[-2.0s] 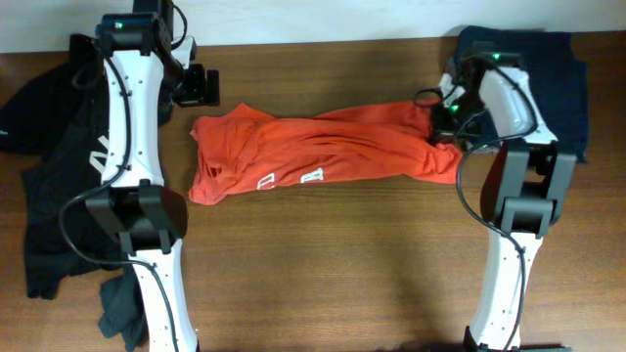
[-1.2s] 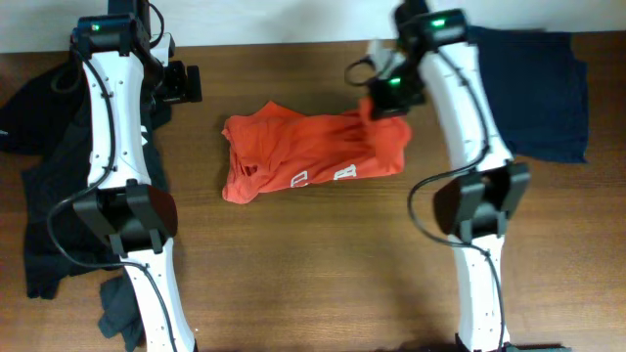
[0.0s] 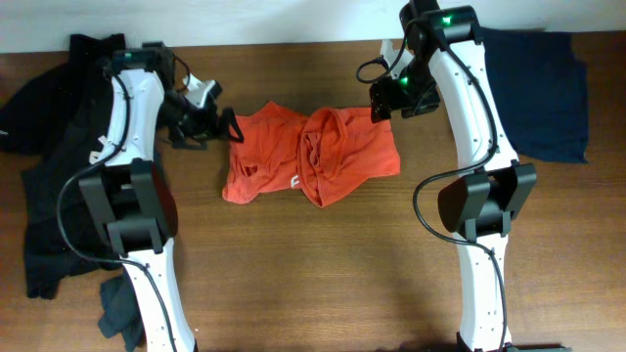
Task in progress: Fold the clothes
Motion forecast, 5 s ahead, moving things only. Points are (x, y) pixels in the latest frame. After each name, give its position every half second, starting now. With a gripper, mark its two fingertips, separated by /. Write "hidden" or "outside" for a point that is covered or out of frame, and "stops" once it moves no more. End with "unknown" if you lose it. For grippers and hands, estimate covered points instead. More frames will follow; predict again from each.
red T-shirt with white lettering: (313, 152) (313, 152) (307, 154) (301, 154) (305, 151) (330, 152) (333, 149) stops
robot's left gripper: (210, 146)/(243, 139) (243, 158)/(266, 157) (245, 159)/(247, 159) (238, 148)/(241, 148) (254, 131)/(256, 131) (324, 131)/(326, 132) (327, 128)/(330, 129) (349, 113)/(386, 126) (242, 40)/(285, 43) (170, 58)/(219, 52) (148, 69)/(199, 61)
robot's right gripper: (373, 121)/(402, 116) (373, 121)/(402, 116) (378, 115)/(379, 115) (354, 147)/(354, 147) (353, 157)/(353, 157) (353, 157)/(354, 157) (378, 111)/(379, 111) (451, 55)/(455, 57) (414, 81)/(423, 83) (327, 131)/(341, 130) (314, 135)/(328, 134)

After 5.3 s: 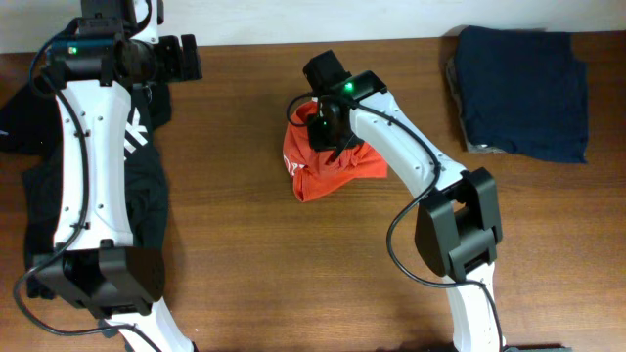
red T-shirt with white lettering: (335, 148) (338, 148) (340, 148) (341, 148) (341, 148) (345, 146) (353, 140) (362, 135) stops
robot's right gripper: (318, 144)/(333, 143) (341, 151)/(341, 151) (385, 153)/(388, 153) (367, 115)/(389, 115) (349, 95)/(370, 95) (352, 93)/(352, 93) (411, 91)/(411, 91) (400, 104)/(430, 106) (348, 97)/(370, 92) (345, 108)/(357, 107) (345, 114)/(347, 114)

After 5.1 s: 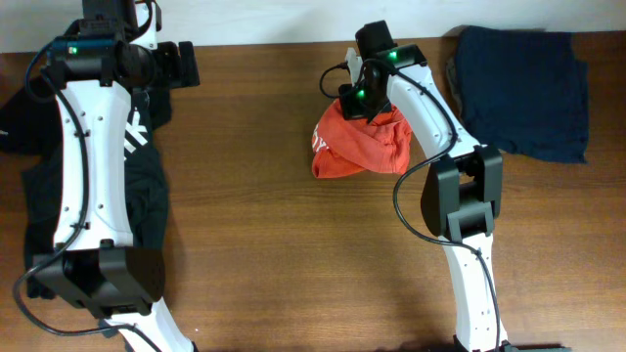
red T-shirt with white lettering: (363, 136) (368, 134) (376, 134) (384, 135) (383, 135) (380, 134) (389, 112) (459, 34) (526, 34) (520, 54) (527, 80)
robot's right gripper: (347, 113)/(347, 113) (369, 119)/(369, 119) (400, 104)/(400, 104) (401, 118)/(436, 121) (409, 130)/(438, 140) (402, 143)/(411, 146) (407, 116)/(409, 117) (482, 25)/(483, 27) (551, 29)/(553, 31) (537, 65)/(539, 68) (540, 118)/(559, 148)

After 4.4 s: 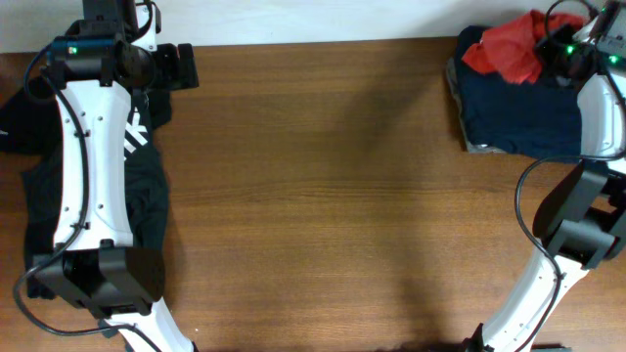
red T-shirt with white lettering: (518, 47) (525, 73) (527, 81) stops
robot's right gripper: (537, 49)/(539, 52) (537, 107)/(555, 139) (571, 113)/(571, 113) (536, 70)/(550, 75) (527, 88)/(541, 93) (531, 92)/(535, 93) (523, 94)/(523, 94) (488, 97)/(488, 97) (489, 75)/(507, 80) (514, 85)/(550, 94) (516, 82)/(557, 94)

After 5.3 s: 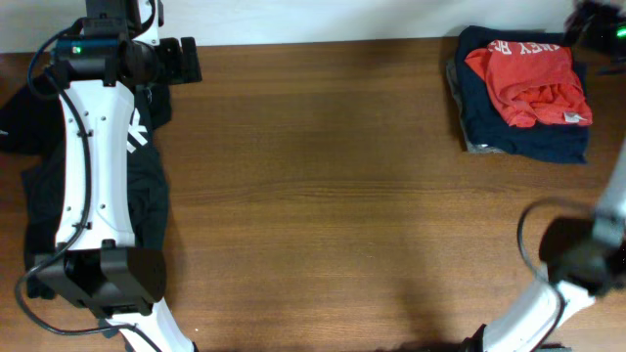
robot's left gripper: (142, 72)/(195, 64) (142, 72)/(195, 64) (142, 72)/(195, 64) (142, 72)/(195, 64) (142, 72)/(195, 65) (142, 72)/(195, 65) (142, 72)/(195, 65) (142, 72)/(195, 65) (141, 66)/(198, 61) (138, 131)/(197, 128) (154, 204)/(209, 202)
robot's right gripper: (572, 18)/(624, 35) (538, 52)/(572, 90) (536, 65)/(580, 93) (487, 50)/(557, 28) (443, 169)/(498, 151) (428, 216)/(479, 201) (429, 220)/(480, 206) stops

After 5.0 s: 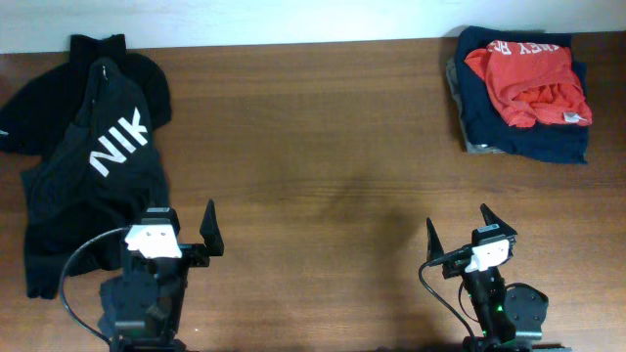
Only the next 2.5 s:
robot's left gripper: (154, 204)/(209, 202) (157, 216)/(211, 214) (163, 225)/(215, 223) stops

